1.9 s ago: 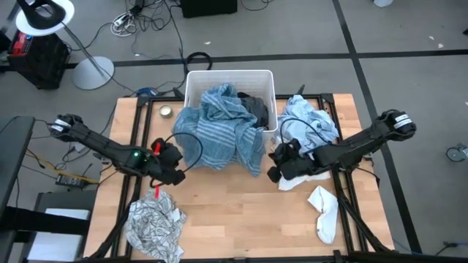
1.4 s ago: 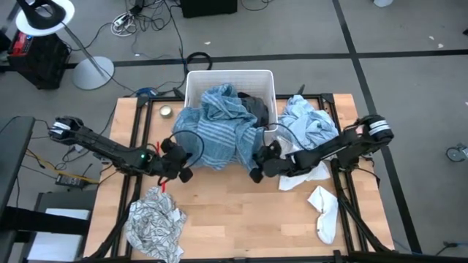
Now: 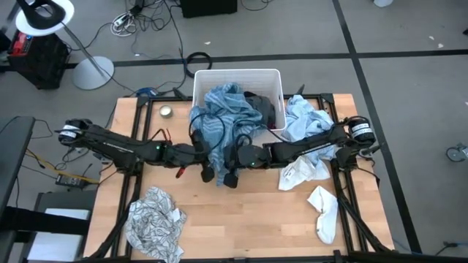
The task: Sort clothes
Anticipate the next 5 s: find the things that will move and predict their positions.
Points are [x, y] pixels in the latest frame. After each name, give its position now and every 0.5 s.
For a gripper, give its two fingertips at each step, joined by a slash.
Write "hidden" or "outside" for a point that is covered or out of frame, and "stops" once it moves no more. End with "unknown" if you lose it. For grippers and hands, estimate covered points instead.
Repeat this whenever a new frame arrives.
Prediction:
blue striped towel: [225, 127] [228, 121] [228, 115] [228, 108] [227, 108] [227, 107] [227, 109] [230, 110] [237, 104] stops
robot's left gripper: [223, 153]/[223, 153] [223, 124]/[223, 124] [215, 78]/[215, 78] [211, 76]/[211, 76] [202, 113]/[202, 113] [185, 136]/[185, 136] [185, 149]/[185, 149] [185, 155]/[185, 155] [185, 154]/[185, 155] [186, 159]/[186, 160] [188, 163]/[188, 163]
robot's right gripper: [214, 158]/[214, 158] [225, 122]/[225, 122] [237, 75]/[237, 75] [247, 79]/[247, 79] [255, 90]/[255, 90] [266, 86]/[266, 86] [228, 102]/[228, 102] [234, 106]/[234, 106] [246, 99]/[246, 99] [261, 99]/[261, 99] [292, 115]/[292, 115]

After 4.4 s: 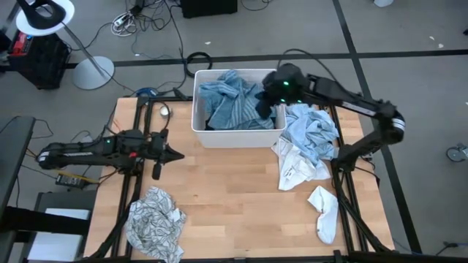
light blue shirt: [309, 129] [309, 129] [309, 129] [309, 129] [309, 130] [305, 136] [303, 133] [302, 118] [294, 94] [276, 77] [265, 91]
white cloth: [298, 164] [298, 164] [298, 164] [298, 164] [298, 165] [295, 173] stops
robot's right gripper: [255, 96]/[256, 96] [286, 113]/[286, 113] [302, 130]/[307, 127] [302, 132]/[315, 128] [297, 135]/[306, 133] [297, 138]/[299, 137] [302, 123]/[304, 122] [310, 101]/[311, 100] [304, 77]/[305, 76] [278, 45]/[279, 44] [269, 62]/[270, 61]

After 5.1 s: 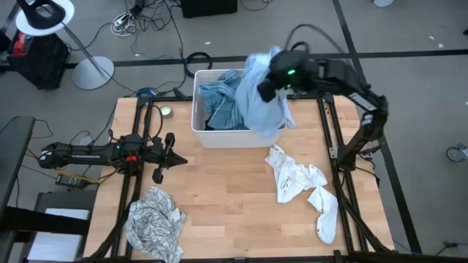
light blue shirt: [263, 94] [256, 109] [252, 109] [248, 109] stops
robot's right gripper: [267, 73]/[268, 72] [250, 99]/[251, 98] [235, 104]/[236, 103] [229, 115]/[232, 112] [229, 107]/[234, 103] [247, 97]/[253, 91] [276, 120]/[282, 113] [289, 149]/[294, 144] [294, 164]/[298, 158] [291, 166]/[296, 159] [286, 163]/[289, 160]

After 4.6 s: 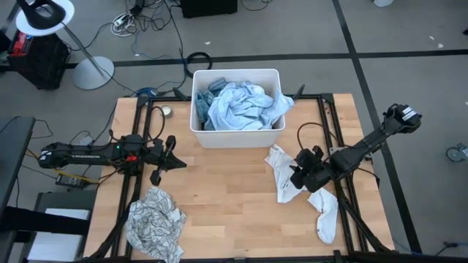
white cloth: [292, 175] [283, 172] [273, 168] [264, 161] [258, 140] [257, 125] [258, 108] [258, 92] [258, 101] stops
robot's right gripper: [290, 166]/[294, 160] [285, 162]/[286, 161] [275, 160]/[275, 160] [266, 143]/[266, 143] [267, 120]/[267, 120] [268, 103]/[268, 103] [248, 73]/[248, 73] [257, 61]/[257, 61] [258, 82]/[258, 82] [251, 108]/[252, 107] [255, 103]/[259, 99]

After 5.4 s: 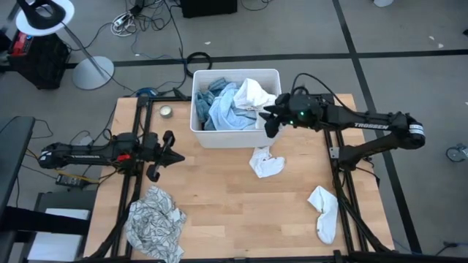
gray patterned cloth: [155, 225] [155, 225] [155, 225] [155, 225] [155, 225] [155, 225] [155, 225] [155, 225] [155, 226] [157, 227] [167, 214]
robot's left gripper: [185, 159]/[185, 159] [186, 162]/[186, 162] [185, 171]/[185, 171] [172, 172]/[172, 172] [166, 180]/[166, 180] [162, 194]/[162, 194] [160, 205]/[161, 206] [149, 208]/[152, 211] [149, 207]/[151, 212] [153, 207]/[153, 207] [163, 189]/[163, 189]
robot's right gripper: [259, 114]/[263, 109] [259, 130]/[262, 123] [261, 140]/[265, 134] [261, 144]/[264, 138] [261, 146]/[264, 140] [261, 152]/[264, 146] stops

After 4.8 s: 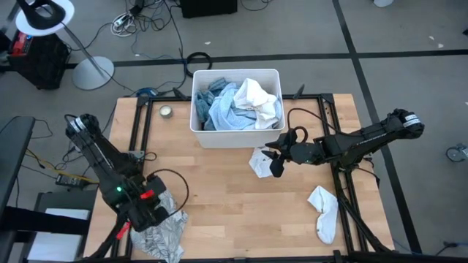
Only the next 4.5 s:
gray patterned cloth: [159, 227] [180, 194] [190, 160] [193, 125] [197, 92] [207, 76] [214, 91] [214, 102] [214, 108] [212, 108]
robot's left gripper: [160, 201]/[160, 201] [171, 171]/[172, 171] [180, 138]/[180, 138] [185, 93]/[185, 93] [177, 30]/[177, 31] [197, 16]/[197, 16] [198, 46]/[198, 46] [216, 79]/[216, 79] [220, 106]/[220, 106] [220, 107]/[222, 108]

